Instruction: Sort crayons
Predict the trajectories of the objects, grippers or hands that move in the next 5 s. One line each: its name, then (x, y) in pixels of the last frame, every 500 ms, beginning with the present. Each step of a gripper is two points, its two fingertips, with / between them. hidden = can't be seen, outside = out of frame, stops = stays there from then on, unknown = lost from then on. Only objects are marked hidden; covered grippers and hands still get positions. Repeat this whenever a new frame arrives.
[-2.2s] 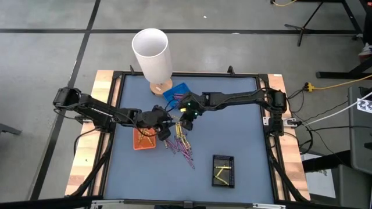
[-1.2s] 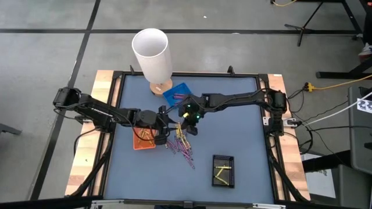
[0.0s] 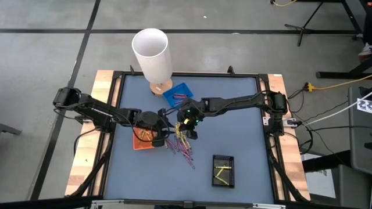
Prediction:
orange crayon: (177, 130) (177, 130) (177, 130) (171, 131) (164, 132) (157, 133) (148, 134) stops
robot's left gripper: (176, 129)/(175, 133) (176, 128)/(176, 131) (176, 129)/(176, 130) (176, 129)/(176, 129) (174, 130)/(174, 131) (160, 135)/(159, 135) (145, 135)/(145, 135) (144, 131)/(144, 134) stops
robot's right gripper: (179, 131)/(179, 130) (179, 129)/(179, 129) (179, 129)/(179, 129) (179, 129)/(179, 129) (180, 131)/(179, 127) (184, 133)/(184, 128) (184, 133)/(185, 128) (184, 136)/(185, 131) (185, 138)/(187, 133) stops

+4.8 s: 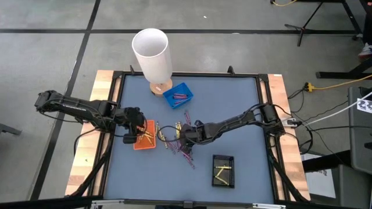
robot's right gripper: (185, 139)/(188, 134) (186, 139)/(188, 135) (187, 138)/(187, 137) (187, 139)/(187, 138) (193, 141)/(193, 140) (209, 153)/(210, 152) (220, 163)/(220, 162) (221, 167)/(222, 164) (221, 168)/(222, 161) (221, 168)/(222, 161) (216, 160)/(217, 153)

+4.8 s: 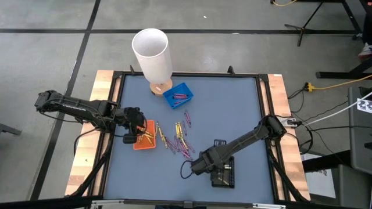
purple crayon: (190, 146) hidden hidden hidden hidden hidden hidden hidden hidden hidden (181, 96)
robot's right gripper: (219, 165)/(220, 158) (205, 148)/(206, 142) (192, 149)/(193, 143) (190, 150)/(192, 144) (191, 151)/(193, 145) (191, 151)/(193, 145) (192, 149)/(192, 147) (189, 146)/(189, 145) (182, 127)/(182, 126) (184, 100)/(184, 99) (184, 94)/(184, 94)

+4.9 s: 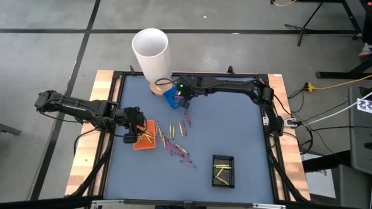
robot's left gripper: (145, 129)/(145, 133) (152, 128)/(151, 132) (166, 128)/(166, 132) (173, 127)/(174, 131) (172, 126)/(174, 130) (171, 126)/(173, 130) (169, 126)/(170, 129) (169, 127)/(169, 128) (170, 127)/(170, 127) (173, 125)/(173, 125) (162, 130)/(162, 130)
robot's right gripper: (184, 94)/(184, 93) (183, 95)/(184, 93) (184, 97)/(186, 93) (194, 97)/(196, 93) (205, 103)/(206, 99) (204, 111)/(205, 106) (201, 117)/(202, 113) (198, 127)/(199, 123) (195, 133)/(196, 129) stops

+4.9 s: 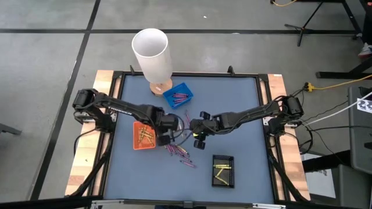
orange crayon: hidden hidden (162, 138) (159, 135) (152, 131) (145, 129) stops
robot's left gripper: (165, 130)/(165, 130) (151, 127)/(151, 128) (147, 130)/(148, 132) (146, 125)/(148, 129) (147, 118)/(148, 120) (145, 115)/(145, 116) (148, 119)/(148, 120) (149, 120)/(149, 120) (149, 120)/(149, 120) (149, 120)/(150, 121) (149, 122)/(150, 124)
robot's right gripper: (192, 134)/(193, 129) (191, 134)/(192, 130) (185, 135)/(186, 131) (178, 133)/(180, 130) (178, 129)/(181, 126) (181, 125)/(184, 122) (182, 127)/(185, 125) (183, 129)/(186, 126) (183, 130)/(186, 128) (184, 129)/(185, 129) (182, 127)/(182, 127)

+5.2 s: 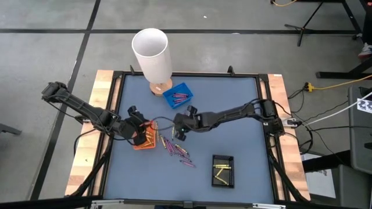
robot's left gripper: (151, 122)/(152, 125) (156, 125)/(158, 129) (160, 126)/(162, 131) (167, 130)/(168, 135) (172, 135)/(173, 139) (175, 140)/(174, 145) (174, 151)/(172, 156) (174, 153)/(172, 157) (172, 150)/(170, 152) (171, 152)/(169, 154) (170, 153)/(168, 155)
robot's right gripper: (179, 121)/(179, 121) (179, 100)/(179, 99) (182, 93)/(182, 92) (182, 93)/(182, 92) (181, 94)/(183, 90) (183, 93)/(185, 89) (189, 90)/(191, 85) (189, 92)/(191, 87) stops

